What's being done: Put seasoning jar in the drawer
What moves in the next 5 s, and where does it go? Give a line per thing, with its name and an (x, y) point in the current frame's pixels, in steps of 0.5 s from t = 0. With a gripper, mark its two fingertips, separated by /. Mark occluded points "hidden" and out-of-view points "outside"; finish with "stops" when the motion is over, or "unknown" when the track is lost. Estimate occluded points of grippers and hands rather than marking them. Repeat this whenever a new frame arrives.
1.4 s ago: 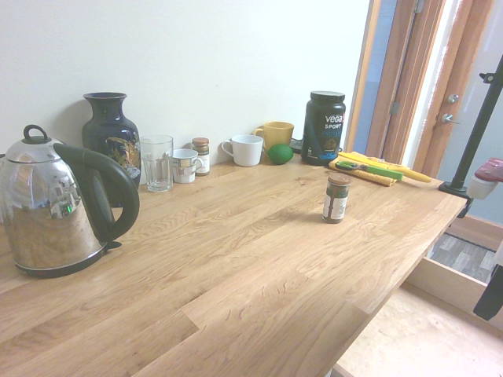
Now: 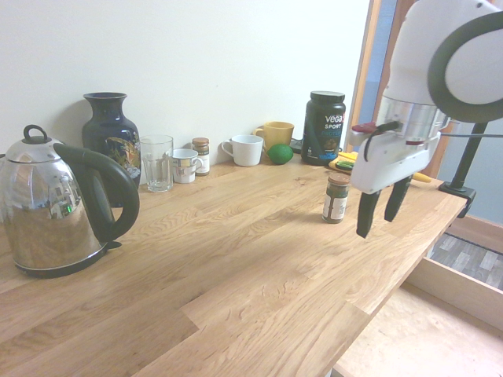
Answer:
seasoning jar with copper lid: (336, 199) (336, 199) (336, 199) (336, 199) (336, 199) (337, 199) (339, 199) (338, 195) (344, 185) (381, 192) (431, 235)
robot gripper: (362, 236)/(388, 221) (340, 224)/(369, 211) (333, 216)/(363, 205) (329, 214)/(358, 204) (324, 216)/(352, 206) (326, 216)/(348, 208) (329, 215)/(346, 209) (327, 211)/(344, 205) (332, 202)/(349, 197) (368, 213)/(382, 207) (417, 258)/(430, 250)

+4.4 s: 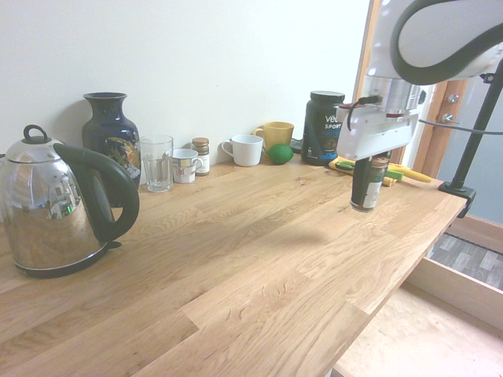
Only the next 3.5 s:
seasoning jar with copper lid: (369, 184) (426, 227) (452, 269) (456, 303) (445, 332) (445, 353) (446, 362) (446, 364)
robot gripper: (357, 204)/(372, 199) (412, 250)/(425, 242) (437, 291)/(450, 282) (442, 324)/(454, 315) (432, 352)/(444, 342) (432, 373)/(444, 363) (434, 375)/(446, 372) (431, 375)/(450, 370)

